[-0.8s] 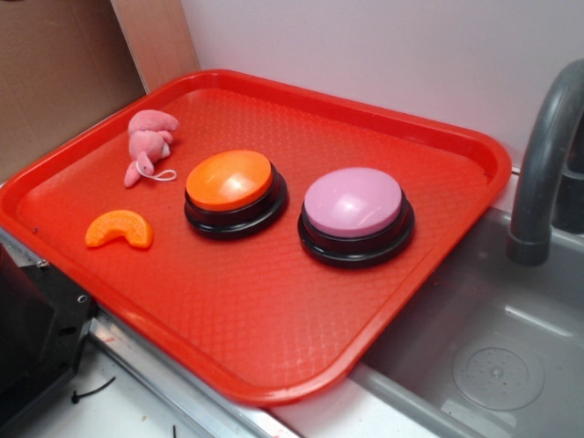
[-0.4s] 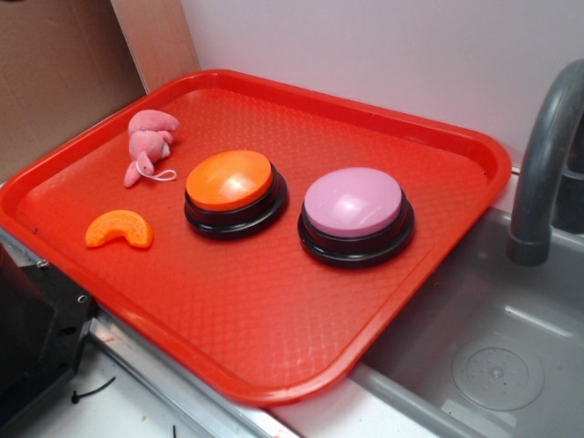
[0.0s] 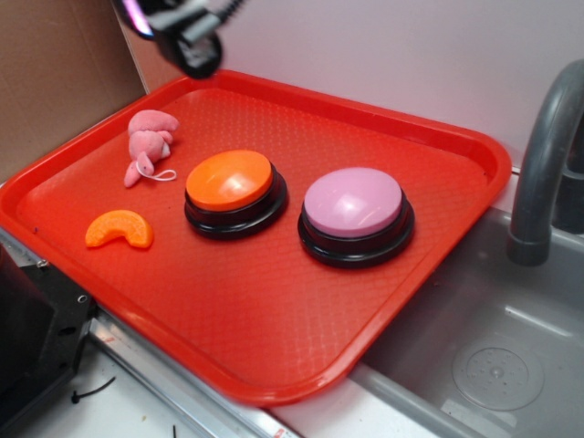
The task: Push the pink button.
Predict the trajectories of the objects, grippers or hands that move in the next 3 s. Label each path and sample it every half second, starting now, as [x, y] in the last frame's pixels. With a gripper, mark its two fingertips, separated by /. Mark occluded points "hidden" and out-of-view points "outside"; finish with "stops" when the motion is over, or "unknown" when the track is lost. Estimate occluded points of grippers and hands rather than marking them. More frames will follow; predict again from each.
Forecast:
robot's right gripper: [181, 39]/[221, 66] [330, 111]/[361, 152] [353, 167]/[380, 212] [350, 173]/[374, 221] [333, 142]/[356, 189] [330, 115]/[356, 163] [315, 100]/[341, 148]

